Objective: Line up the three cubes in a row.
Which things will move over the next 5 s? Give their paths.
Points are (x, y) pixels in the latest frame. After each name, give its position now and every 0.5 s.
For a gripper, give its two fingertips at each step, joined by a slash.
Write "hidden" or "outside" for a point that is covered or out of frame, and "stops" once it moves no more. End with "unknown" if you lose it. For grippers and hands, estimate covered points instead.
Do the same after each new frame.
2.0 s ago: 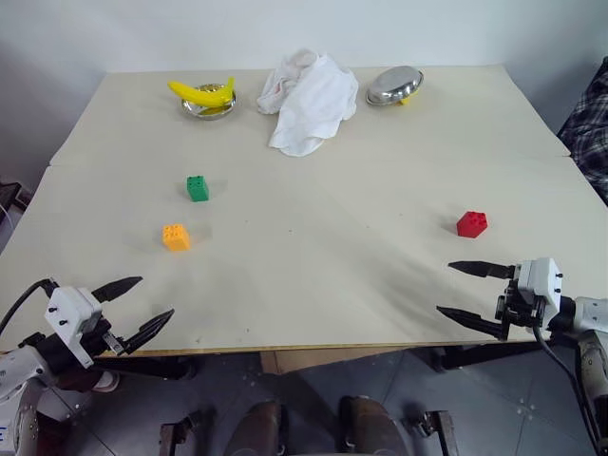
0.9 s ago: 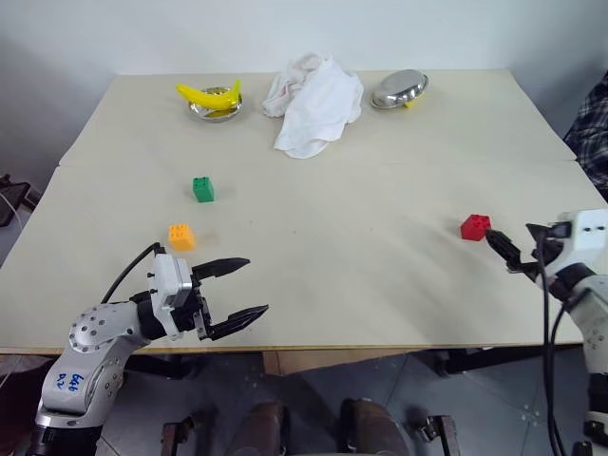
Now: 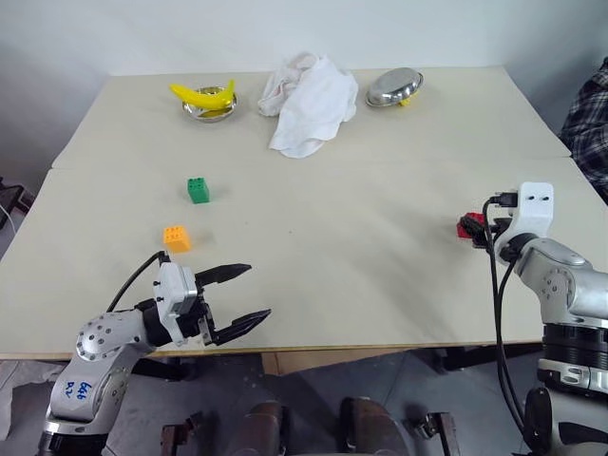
red toy block: (471, 225) (435, 215) (387, 255) (382, 259) (379, 259) (387, 260) (391, 262) stops
green toy block: (199, 190) (196, 191) (195, 190) (192, 191) (189, 192) (199, 189) (206, 188) (199, 188) (203, 188) (207, 186) (214, 183)
left gripper: (252, 266)/(271, 310) (248, 268)/(267, 313) (231, 276)/(249, 319) (233, 277)/(251, 322) (226, 276)/(246, 319) (94, 292)/(141, 295) (100, 234)/(148, 243) (184, 186)/(208, 186) (188, 184)/(219, 188) (198, 177)/(224, 182) (207, 180)/(223, 185)
right gripper: (478, 219)/(461, 219) (444, 204)/(426, 217) (386, 241)/(386, 264) (379, 246)/(381, 270) (372, 233)/(379, 273) (420, 244)/(408, 285) (426, 236)/(409, 276) (421, 217)/(403, 257) (417, 223)/(400, 263) stops

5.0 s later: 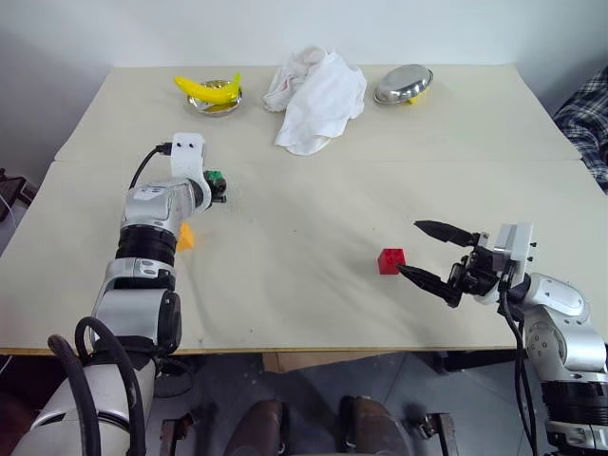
green toy block: (214, 183) (293, 221) (328, 251) (334, 256) (336, 259) stops
orange toy block: (181, 236) hidden (181, 236) (185, 234) (187, 233) hidden (184, 235) (183, 235) (180, 237) (182, 236) (199, 234)
left gripper: (207, 180)/(223, 185) (287, 210)/(301, 232) (325, 241)/(335, 262) (330, 246)/(341, 268) (325, 245)/(333, 273) (295, 227)/(299, 274) (106, 275)/(150, 291) (119, 268)/(165, 276) (166, 235)/(199, 232) (173, 237)/(208, 237) (190, 234)/(207, 237)
right gripper: (414, 223)/(396, 265) (463, 236)/(442, 277) (465, 264)/(451, 313) (460, 267)/(449, 316) (453, 271)/(445, 320) (439, 271)/(433, 317) (409, 252)/(407, 302) (398, 245)/(397, 296) (389, 246)/(389, 297) (389, 256)/(387, 306) (399, 262)/(395, 312)

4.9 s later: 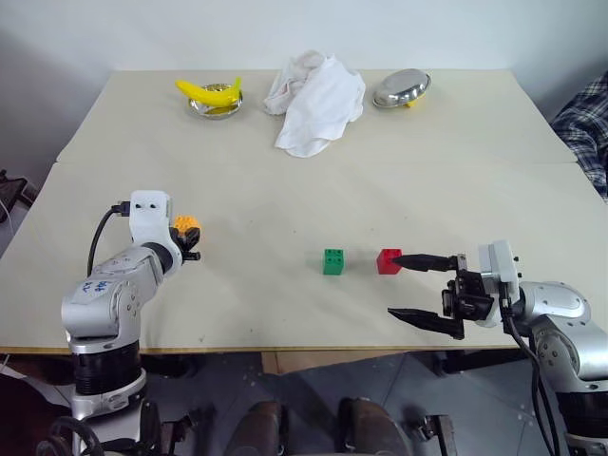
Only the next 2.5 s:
orange toy block: (187, 229) (245, 252) (285, 262) stops
left gripper: (177, 231)/(197, 231) (243, 246)/(251, 260) (287, 251)/(288, 274) (291, 247)/(291, 270) (266, 247)/(265, 283) (178, 266)/(198, 305)
right gripper: (390, 259)/(388, 310) (431, 272)/(427, 323) (454, 283)/(450, 333) (451, 287)/(446, 337) (441, 289)/(437, 339) (434, 276)/(430, 326)

